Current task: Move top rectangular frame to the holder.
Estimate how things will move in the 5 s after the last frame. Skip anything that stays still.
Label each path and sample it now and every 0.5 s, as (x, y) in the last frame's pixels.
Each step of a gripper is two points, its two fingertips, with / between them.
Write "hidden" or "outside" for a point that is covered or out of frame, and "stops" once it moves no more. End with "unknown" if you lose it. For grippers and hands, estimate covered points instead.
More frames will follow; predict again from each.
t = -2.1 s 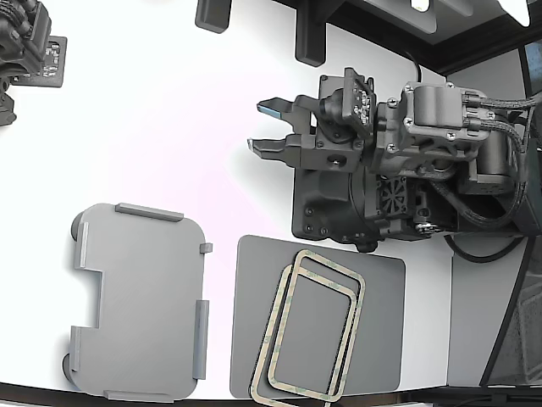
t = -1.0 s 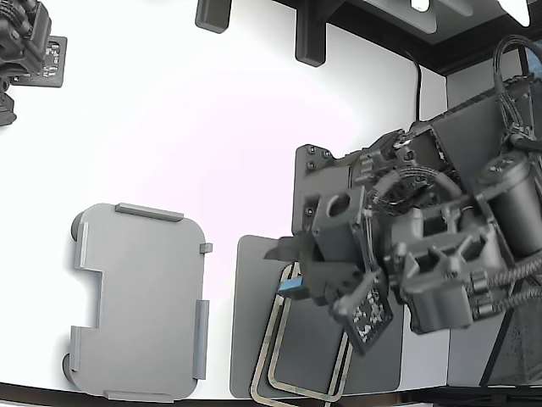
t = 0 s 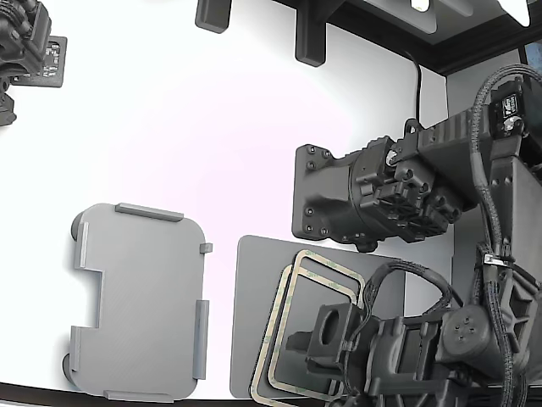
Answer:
beige rectangular frame: (317, 326) (317, 326) (317, 326) (317, 326) (317, 326) (317, 326) (319, 332) (324, 347) (330, 362) (270, 351) (166, 323)
black two-finger gripper: (307, 355)/(286, 344) (298, 352)/(278, 344) (292, 351)/(272, 345) (290, 352)/(271, 346) (287, 351)/(268, 346) (283, 351)/(267, 346) (282, 344)/(273, 341) (290, 332)/(283, 328) (297, 320)/(294, 315) (264, 303)/(261, 300) (204, 283)/(199, 282)

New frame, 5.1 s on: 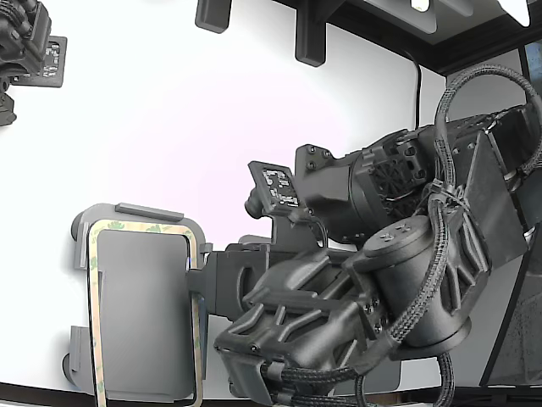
beige rectangular frame: (146, 317) (130, 307) (137, 306) (143, 303) (143, 303) (145, 303) (145, 303) (146, 304) (145, 305) stops
black two-finger gripper: (192, 279)/(186, 279) (180, 276)/(174, 276) (187, 273)/(180, 273) (193, 269)/(186, 269) (193, 271)/(187, 271) (194, 272)/(187, 272) (194, 272)/(187, 272) (195, 273)/(188, 273) (201, 272)/(188, 272) (198, 265)/(179, 267) (189, 255)/(163, 260)

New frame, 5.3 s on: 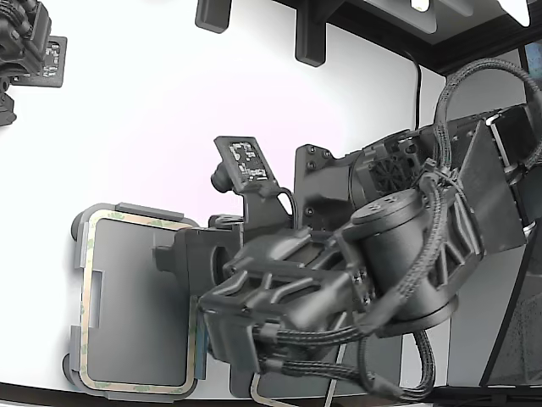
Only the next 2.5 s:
black two-finger gripper: (183, 249)/(153, 255) (170, 174)/(151, 212) (223, 103)/(218, 147) (234, 105)/(228, 146) (246, 106)/(238, 145) (257, 107)/(248, 144)

